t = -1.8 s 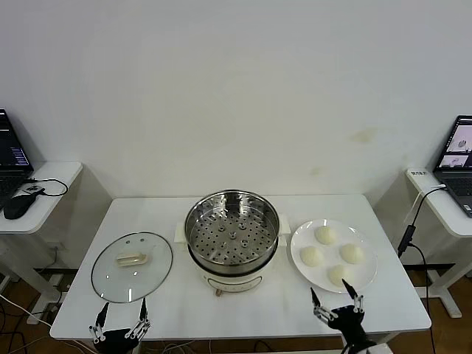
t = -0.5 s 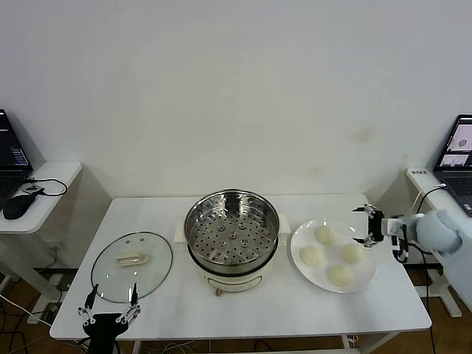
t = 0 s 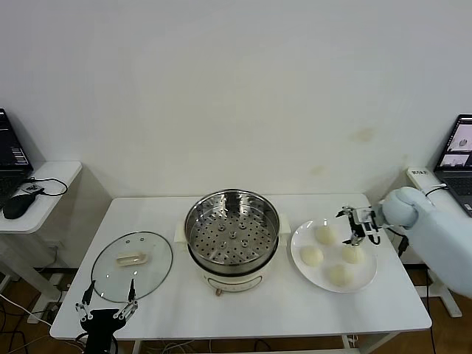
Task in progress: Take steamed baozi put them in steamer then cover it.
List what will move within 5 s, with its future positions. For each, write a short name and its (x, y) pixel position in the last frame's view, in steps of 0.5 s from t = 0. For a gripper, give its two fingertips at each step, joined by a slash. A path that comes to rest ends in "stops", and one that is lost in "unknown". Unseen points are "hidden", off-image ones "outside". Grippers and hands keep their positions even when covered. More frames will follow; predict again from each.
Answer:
white baozi: (326, 235) (326, 235) (325, 234) (325, 232) (323, 211) (289, 183) (254, 187) (235, 209) (233, 213) stops
robot's left gripper: (93, 281)/(131, 280) (88, 281)/(126, 280) (87, 280)/(125, 279) (86, 281)/(124, 279) (90, 279)/(127, 277) (91, 277)/(129, 275) (84, 272)/(123, 270) (84, 272)/(123, 270) (85, 272)/(123, 270) (88, 270)/(126, 268) (85, 266)/(124, 265)
robot's right gripper: (336, 220)/(341, 245) (327, 222)/(334, 245) (322, 226)/(328, 245) (323, 227)/(328, 242) (324, 206)/(330, 222) (282, 165)/(291, 183) (233, 184)/(247, 199) (227, 207)/(244, 217) (225, 211)/(243, 220) (219, 200)/(242, 213) (259, 178)/(275, 203)

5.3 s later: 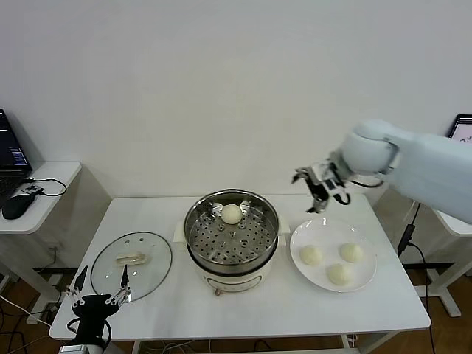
white baozi: (311, 255) (311, 255) (311, 255) (311, 255) (311, 254) (310, 238) (299, 205) (250, 194) (217, 216) (208, 229) (207, 232)
robot's right gripper: (299, 189)/(311, 216) (324, 223)/(333, 250) (319, 238)/(329, 263) (310, 245)/(319, 269) (310, 248)/(316, 267) (314, 240)/(318, 255) (299, 191)/(303, 208) (244, 186)/(248, 205) (214, 211)/(218, 231) (208, 220)/(213, 243) (231, 193)/(240, 219)

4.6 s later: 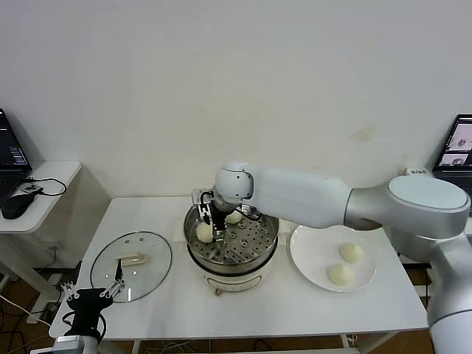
white baozi: (339, 275) (339, 275) (339, 275) (339, 275) (339, 275) (339, 275) (329, 257) (311, 227) (294, 197) (266, 218) (239, 238)
robot's right gripper: (209, 218)/(214, 243) (243, 189)/(253, 215) (309, 207)/(322, 233) (337, 240)/(350, 266) (338, 257)/(351, 283) (336, 265)/(346, 288) (339, 269)/(345, 284) (333, 240)/(338, 255) (288, 193)/(296, 208) (235, 213)/(247, 227) (220, 239)/(238, 251)

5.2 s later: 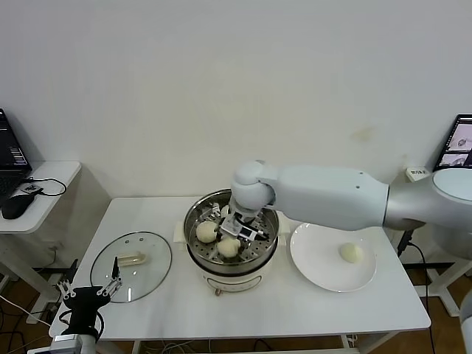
white baozi: (352, 253) (352, 253) (352, 253) (352, 253) (352, 253) (352, 253) (352, 253) (352, 250) (352, 247) (342, 222) (304, 197)
robot's left gripper: (75, 260)/(114, 257) (75, 259)/(115, 257) (74, 257)/(114, 255) (76, 255)/(116, 255) (82, 255)/(121, 256) (81, 257)/(120, 258) (82, 258)/(121, 258) (82, 258)/(121, 258) (80, 259)/(119, 259) (81, 257)/(120, 257) (85, 254)/(123, 255)
robot's right gripper: (220, 243)/(239, 255) (221, 246)/(246, 258) (226, 211)/(249, 231) (285, 192)/(296, 219) (336, 222)/(344, 248) (350, 235)/(357, 259) (352, 240)/(358, 264) (353, 244)/(358, 265) (352, 243)/(356, 261) (351, 223)/(355, 241) (313, 182)/(317, 203)

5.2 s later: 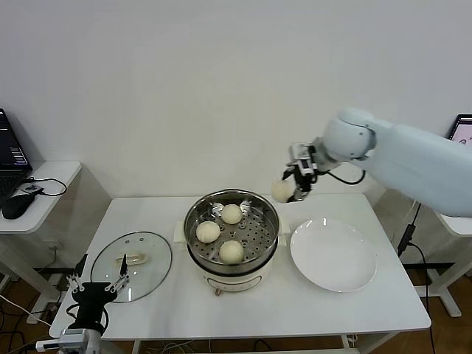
white baozi: (283, 190) (254, 211) (250, 221) (251, 229) stops
robot's left gripper: (85, 254)/(123, 255) (83, 254)/(122, 254) (82, 254)/(121, 254) (82, 255)/(121, 254) (81, 256)/(119, 255) (86, 260)/(124, 260) (95, 256)/(122, 270) (118, 257)/(126, 276) (121, 244)/(126, 262) (121, 236)/(125, 254) (123, 233)/(127, 249)
robot's right gripper: (290, 181)/(294, 202) (254, 198)/(257, 219) (253, 219)/(255, 240) (256, 214)/(258, 240) (258, 192)/(252, 220) (281, 181)/(260, 204) (353, 194)/(322, 203) (402, 215)/(367, 218) (421, 230)/(383, 231) (422, 239)/(385, 239) (419, 244)/(382, 243)

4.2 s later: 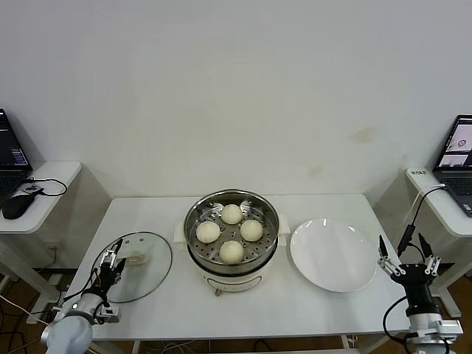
glass lid with cream handle: (132, 266) (130, 266) (129, 266) (125, 262) (112, 243) (112, 227) (161, 222) (200, 220) (224, 221) (231, 226) (232, 227)
robot's left gripper: (121, 241)/(125, 259) (122, 233)/(126, 251) (123, 235)/(126, 247) (123, 240)/(124, 242) (105, 228)/(106, 230) (92, 198)/(93, 201) (143, 192)/(144, 194) (186, 189)/(187, 191) (219, 189)/(219, 191) (228, 196)/(228, 198) (228, 198)/(228, 200)
robot's right gripper: (422, 235)/(385, 235) (421, 242)/(384, 241) (416, 245)/(380, 244) (411, 244)/(376, 244) (408, 244)/(372, 245) (395, 247)/(361, 249) (380, 248)/(346, 252) (372, 249)/(338, 254) (367, 252)/(334, 257) (366, 254)/(333, 259) (365, 255)/(333, 261)

